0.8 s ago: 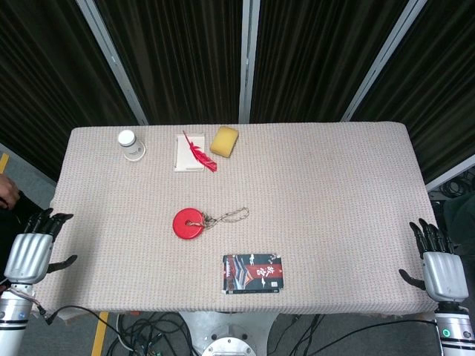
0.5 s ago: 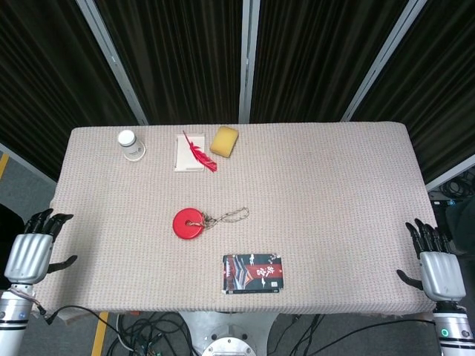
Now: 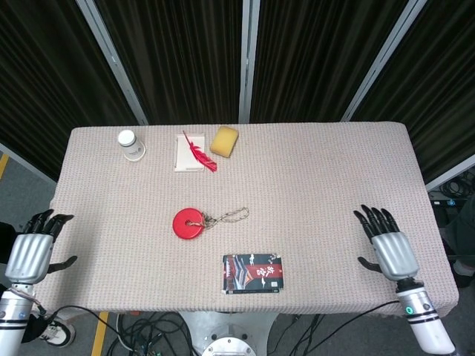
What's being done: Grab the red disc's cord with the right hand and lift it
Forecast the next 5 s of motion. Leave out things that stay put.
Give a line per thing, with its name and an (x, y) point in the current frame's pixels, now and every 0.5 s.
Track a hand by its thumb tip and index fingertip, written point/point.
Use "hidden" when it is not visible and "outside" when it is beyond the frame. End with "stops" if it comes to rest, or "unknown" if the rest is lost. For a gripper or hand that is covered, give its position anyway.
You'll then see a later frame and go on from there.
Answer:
red disc with braided cord: (189, 223) (189, 223) (189, 223) (189, 223) (189, 223) (189, 223) (189, 223) (189, 223) (190, 223) (221, 216) (278, 203)
left robot hand: (76, 257)/(73, 217) (73, 258)/(70, 217) (69, 259)/(64, 217) (65, 259)/(60, 217) (63, 259)/(57, 217) (63, 259)/(56, 217) (63, 258)/(56, 217) (63, 258)/(56, 217) (64, 258)/(57, 217) (66, 258)/(60, 218) (69, 259)/(65, 218)
right robot hand: (358, 258)/(354, 211) (276, 231)/(252, 194) (247, 226)/(224, 193) (237, 226)/(218, 199) (233, 225)/(219, 205) (233, 223)/(223, 209) (234, 220)/(227, 211) (237, 218)/(232, 211) (247, 214)/(243, 208) (299, 199)/(297, 193) (377, 179)/(378, 171)

